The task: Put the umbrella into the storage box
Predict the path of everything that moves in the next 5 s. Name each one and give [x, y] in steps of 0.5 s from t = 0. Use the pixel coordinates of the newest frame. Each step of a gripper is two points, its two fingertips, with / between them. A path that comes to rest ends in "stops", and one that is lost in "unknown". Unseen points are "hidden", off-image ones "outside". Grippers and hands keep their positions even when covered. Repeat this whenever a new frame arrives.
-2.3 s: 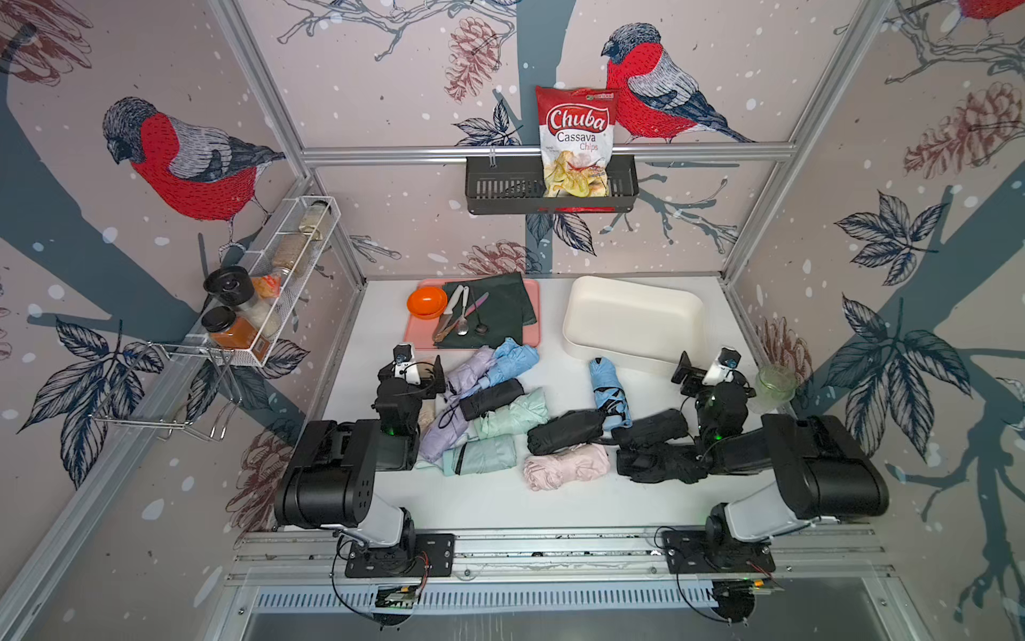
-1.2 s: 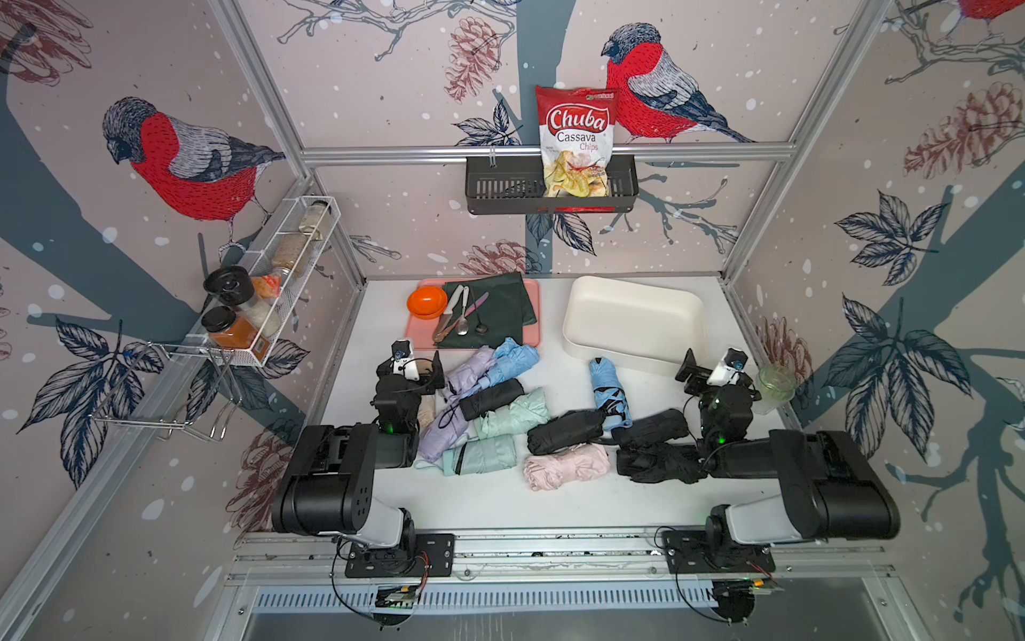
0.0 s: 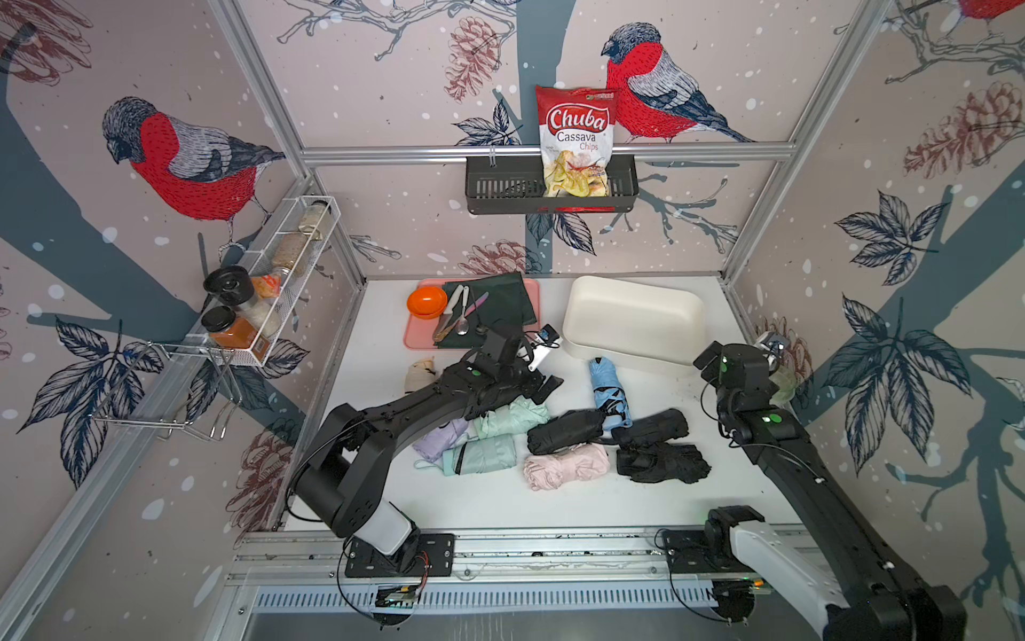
black folded umbrella: [569, 429] [569, 429] [569, 429] [569, 429] [568, 407] [569, 346] [578, 295] [583, 297] [576, 310] [565, 319] [562, 320]
cream storage box: [633, 322] [633, 322] [633, 322] [633, 322] [633, 322] [633, 322] [633, 322] [632, 322] [624, 322] [608, 320] [607, 320]
robot's left gripper: [537, 353]/[561, 382] [557, 398]/[575, 432] [555, 408]/[572, 441] [560, 417]/[573, 441] [567, 412]/[570, 417] [560, 332]/[566, 335] [578, 283]/[584, 284] [582, 294]/[588, 295] [567, 314]/[573, 315] [553, 326]/[559, 326] [544, 324]/[559, 324]
robot's right gripper: [714, 347]/[753, 375] [708, 352]/[747, 380] [702, 353]/[741, 380] [701, 353]/[740, 379] [700, 352]/[739, 378] [689, 343]/[728, 367] [676, 334]/[715, 357] [668, 337]/[707, 358] stops

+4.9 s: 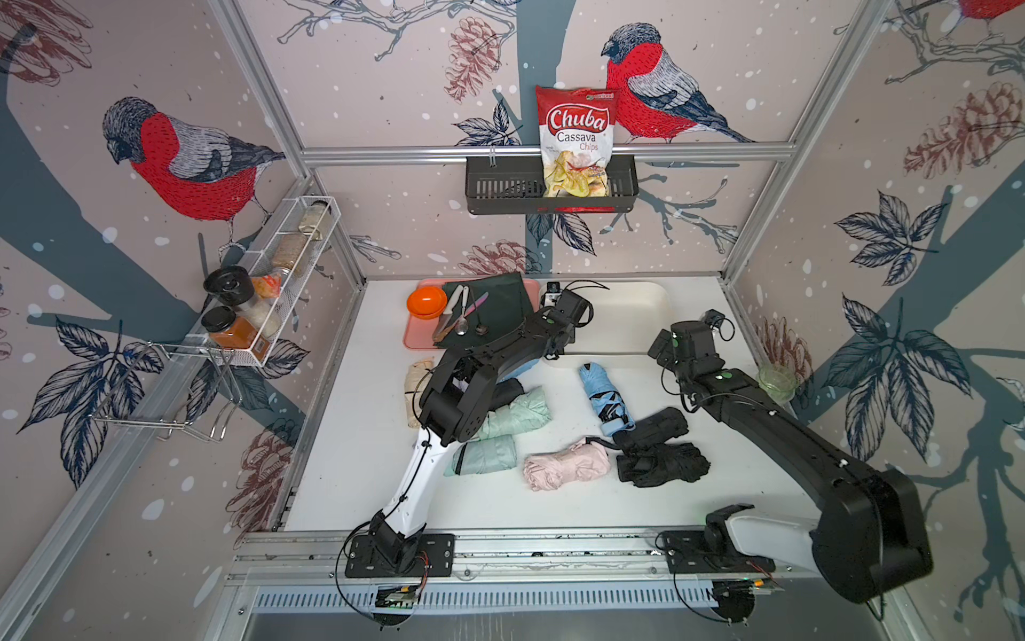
crumpled black folded umbrella: [663, 463] [663, 463] [663, 463] [663, 463] [663, 463] [662, 465] [664, 466] [680, 446] [700, 421] [676, 362] [627, 312]
robot's left gripper: [544, 325]/[559, 325] [534, 318]/[564, 317] [533, 312]/[568, 312] [528, 315]/[565, 316] [528, 317]/[566, 319] [529, 319]/[566, 321] [529, 319]/[566, 321] [527, 319]/[564, 320] [526, 319]/[563, 319] [512, 322]/[547, 317] [514, 328]/[547, 322]
robot's right gripper: [661, 339]/[700, 358] [657, 342]/[695, 361] [659, 344]/[697, 362] [668, 389]/[708, 414] [661, 432]/[698, 465] [648, 452]/[681, 487] [651, 453]/[672, 478] [681, 445]/[687, 452] [702, 409]/[712, 417] [678, 356]/[690, 360] [625, 307]/[635, 309]

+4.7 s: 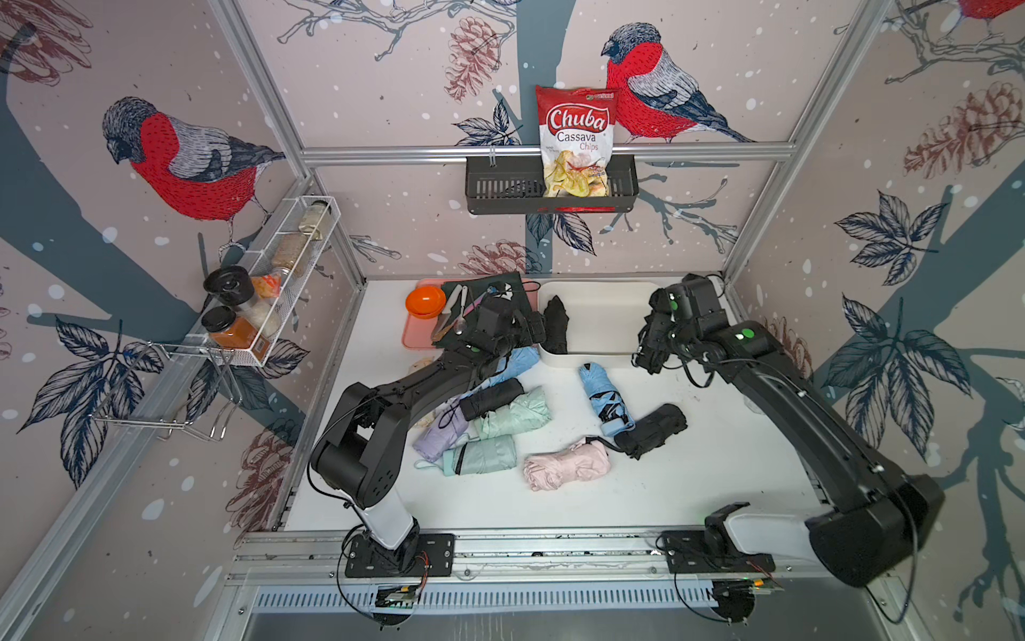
crumpled black folded umbrella: [655, 333] [609, 298] [589, 304] [584, 315] [577, 317] stops
robot's left gripper: [510, 325]/[544, 319] [518, 328]/[550, 322] [525, 326]/[551, 321] [530, 326]/[552, 321] [533, 326]/[554, 322] [534, 329]/[555, 325] [536, 329]/[554, 325] [538, 329]/[554, 325] [535, 330]/[555, 325] [530, 329]/[556, 323] [522, 327]/[552, 320]
robot's right gripper: [655, 330]/[667, 333] [607, 296]/[617, 297] [588, 304]/[597, 306] [582, 319]/[591, 321] [570, 318]/[578, 320] [569, 318]/[589, 324] [571, 324]/[585, 328] [569, 327]/[577, 328] [565, 325]/[582, 329] [565, 321]/[595, 327] [594, 330]/[628, 341]

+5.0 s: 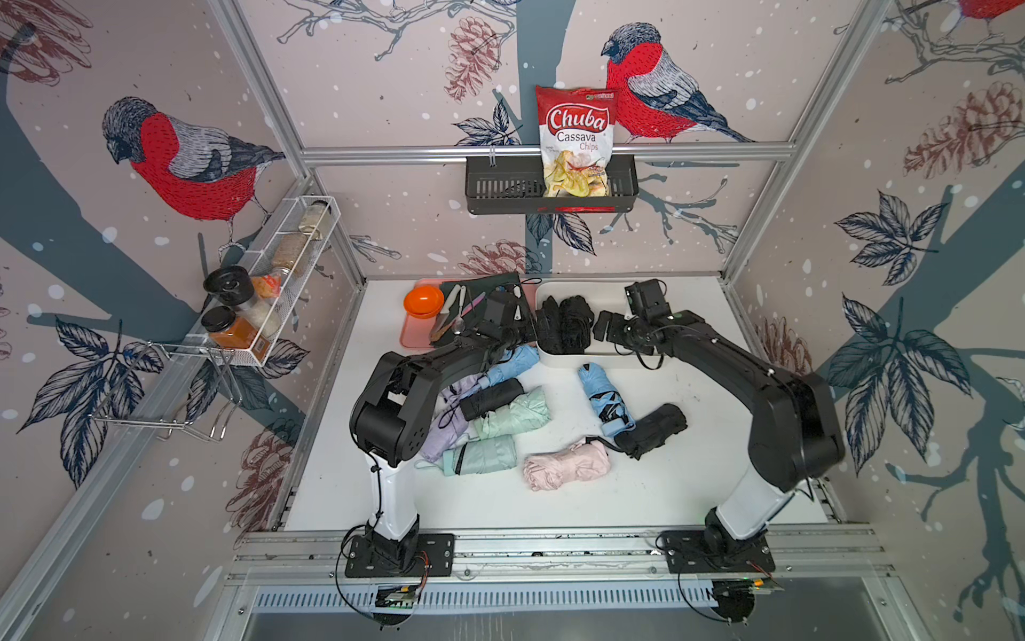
blue umbrella with black stripes: [604, 399] [604, 399] [604, 399] [604, 399] [594, 396] [581, 381] [598, 335] [610, 311] [608, 317] [603, 326] [602, 328]
robot's right gripper: [594, 330]/[628, 341] [613, 373]/[650, 384] [585, 392]/[621, 386] [581, 405]/[614, 395] [582, 400]/[600, 394] [568, 387]/[582, 380] [592, 331]/[607, 329] [606, 306]/[621, 306] [600, 319]/[614, 319] [590, 332]/[603, 332] [587, 333]/[612, 336]

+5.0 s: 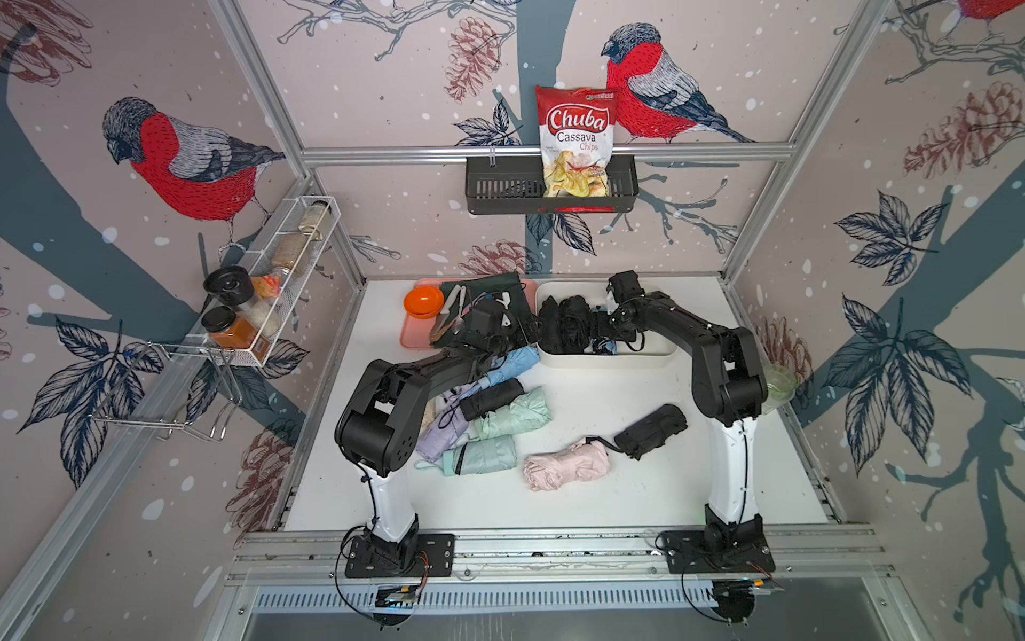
light blue folded umbrella: [506, 364] [506, 364] [506, 364] [506, 364] [506, 364] [506, 364] [505, 365] [503, 357] [528, 329] [559, 317] [573, 317]
small black sleeved umbrella: [492, 399] [492, 399] [492, 399] [492, 399] [492, 399] [492, 399] [500, 403] [512, 408] stops
mint green folded umbrella: [511, 417] [511, 417] [511, 417] [511, 417] [511, 417] [511, 417] [518, 424] [526, 433] stops
robot's left gripper: [520, 332]/[545, 322] [520, 330]/[545, 320] [507, 327]/[533, 326] [500, 352]/[526, 358] [499, 357]/[525, 366] [502, 363]/[524, 372] [502, 365]/[517, 371] [501, 354]/[512, 357] [522, 326]/[532, 327] [564, 315]/[571, 313] [577, 318]/[583, 317]
robot's right gripper: [587, 333]/[612, 335] [593, 319]/[617, 322] [603, 317]/[635, 322] [615, 310]/[650, 318] [616, 308]/[651, 317] [616, 308]/[650, 317] [614, 309]/[649, 318] [608, 313]/[642, 321] [598, 319]/[626, 324] [590, 324]/[609, 322] [585, 302]/[600, 300]

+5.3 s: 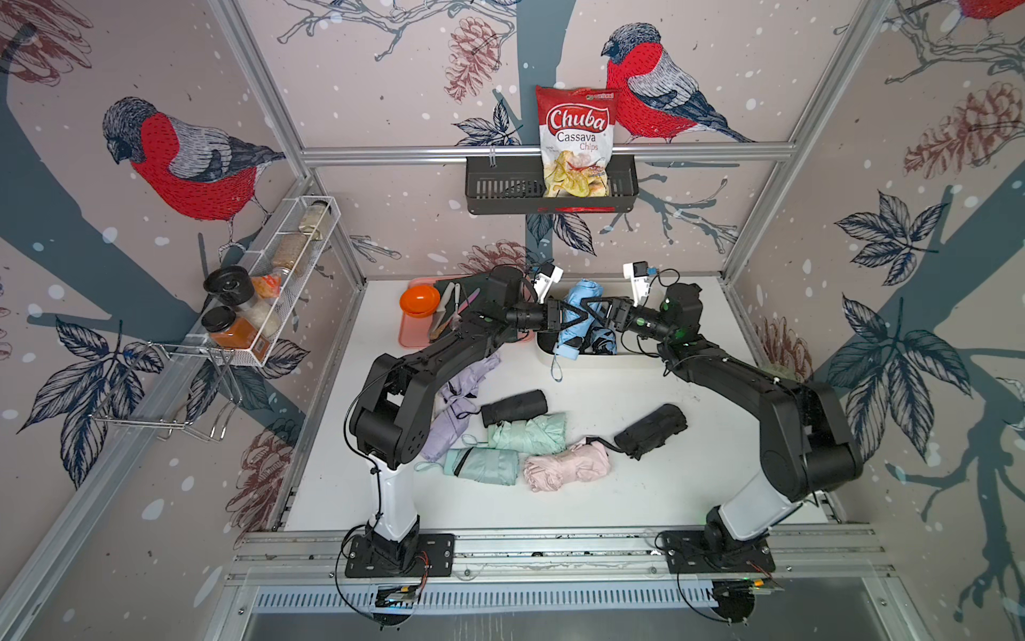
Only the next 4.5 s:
light blue folded umbrella: [578, 317] [580, 317] [603, 299] [625, 303] [629, 319] [624, 327] stops
robot's left gripper: [581, 317]/[587, 316] [575, 315]/[593, 313] [540, 308]/[566, 305] [522, 317]/[552, 313] [522, 322]/[552, 318] stops
robot's right gripper: [582, 302]/[592, 301] [586, 299]/[588, 299] [612, 273]/[618, 275] [629, 282]/[637, 283] [624, 303]/[632, 303] [616, 315]/[623, 315] [607, 319]/[629, 322] stops

